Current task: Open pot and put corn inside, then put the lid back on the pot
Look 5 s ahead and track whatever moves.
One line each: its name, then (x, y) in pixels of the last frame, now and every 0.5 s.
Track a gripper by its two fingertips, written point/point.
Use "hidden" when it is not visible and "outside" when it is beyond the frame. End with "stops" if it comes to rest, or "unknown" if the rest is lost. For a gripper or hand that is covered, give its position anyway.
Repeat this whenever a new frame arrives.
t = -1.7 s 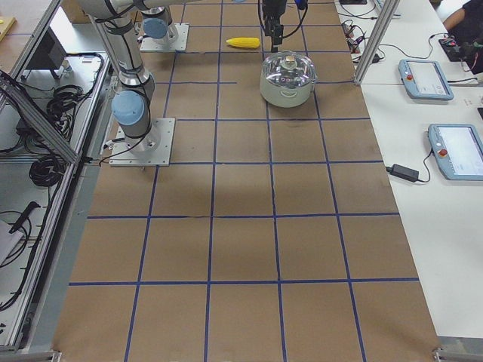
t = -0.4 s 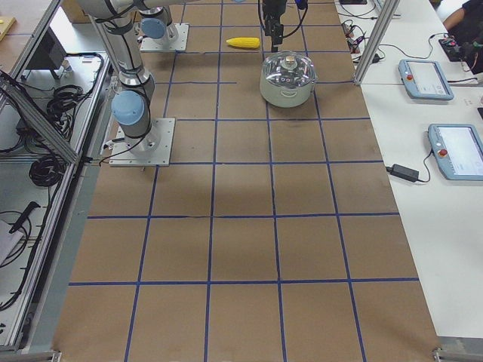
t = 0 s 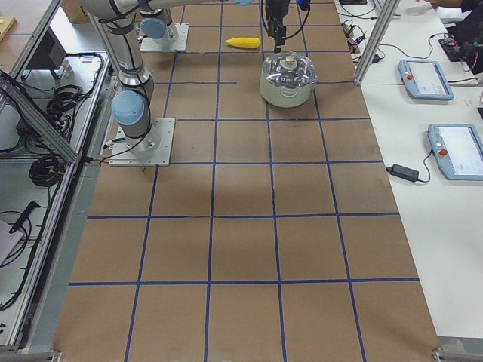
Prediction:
glass pot lid: (288, 68) (288, 68) (288, 68) (288, 68) (288, 68) (288, 68) (288, 68) (289, 68) (289, 69) (288, 58) (288, 46)
robot's right gripper: (272, 37)/(277, 52) (284, 38)/(289, 52) (288, 42)/(293, 54) (290, 49)/(295, 61) (291, 52)/(296, 64) (290, 55)/(295, 65) (289, 55)/(294, 66) (289, 57)/(293, 65) (289, 59)/(293, 65) (291, 52)/(295, 58) (289, 34)/(293, 41)

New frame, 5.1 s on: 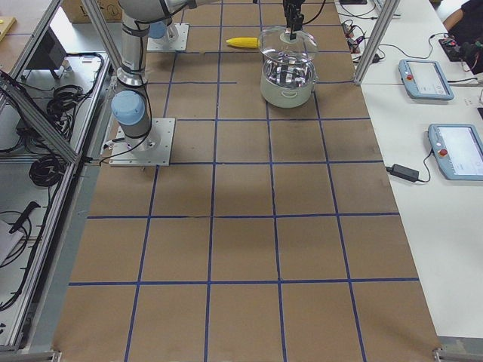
glass pot lid: (288, 44) (283, 43) (278, 42) (278, 48) (281, 56) (287, 69) (295, 83) (297, 85) (299, 88) (305, 85) (312, 82)
yellow corn cob: (243, 43) (243, 43) (243, 43) (246, 39) (252, 33) (264, 33) (278, 37) (282, 51) (286, 65) (288, 73) (290, 81)
robot's left gripper: outside/(254, 2) (252, 14)/(251, 23) (247, 31)/(246, 39) (248, 35)/(246, 44) (251, 34)/(250, 39) (268, 27)/(268, 30) (285, 37)/(286, 40) (291, 51)/(292, 54) (294, 61)/(295, 65) (295, 60)/(296, 69) (293, 36)/(295, 47)
robot's right gripper: (289, 32)/(292, 39) (286, 30)/(289, 38) (279, 29)/(282, 37) (282, 35)/(284, 43) (286, 44)/(287, 53) (291, 50)/(292, 59) (298, 67)/(300, 77) (301, 72)/(303, 82) (302, 73)/(304, 82) (303, 73)/(305, 82) (313, 67)/(316, 76)

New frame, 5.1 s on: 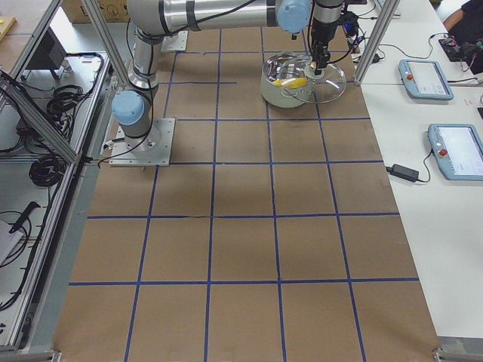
glass pot lid: (314, 81) (305, 76) (296, 70) (288, 65) (288, 67) (289, 68) stops
robot's left gripper: (292, 27)/(294, 39) outside outside outside outside stops
robot's right gripper: (315, 65)/(317, 74) (308, 55)/(312, 62) (294, 51)/(298, 58) (289, 53)/(293, 60) (289, 56)/(292, 62) (289, 57)/(292, 63) (290, 58)/(293, 64) (291, 59)/(294, 65) stops

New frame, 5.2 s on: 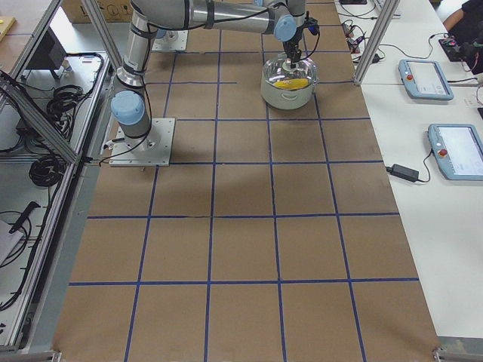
robot's right gripper: (289, 62)/(293, 68) (290, 61)/(293, 67) (289, 58)/(294, 67) (295, 55)/(301, 64) (306, 49)/(312, 61) (296, 42)/(303, 56) (275, 38)/(280, 54) (263, 37)/(267, 52) stops

